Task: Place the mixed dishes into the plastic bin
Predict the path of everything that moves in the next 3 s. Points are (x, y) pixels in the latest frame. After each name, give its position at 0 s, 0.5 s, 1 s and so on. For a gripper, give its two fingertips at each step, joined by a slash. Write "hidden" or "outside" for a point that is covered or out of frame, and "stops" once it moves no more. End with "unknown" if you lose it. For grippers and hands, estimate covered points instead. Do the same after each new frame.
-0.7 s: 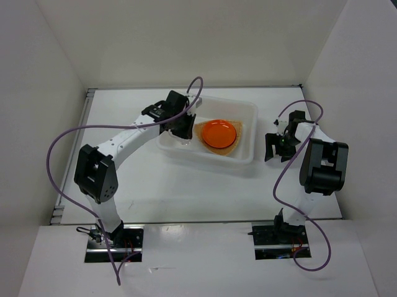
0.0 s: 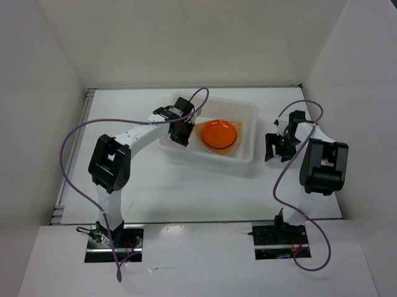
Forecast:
robot's left gripper: (185, 145)/(186, 146) (185, 141)/(188, 142) (175, 126)/(180, 128) (135, 109)/(160, 109) (130, 115)/(154, 114) (146, 120)/(169, 121) (145, 120)/(168, 121)
robot's right gripper: (266, 160)/(281, 161) (266, 160)/(281, 161) (266, 160)/(281, 161) (270, 152)/(286, 152) (275, 143)/(292, 143) (287, 127)/(313, 124) (285, 129)/(310, 127)

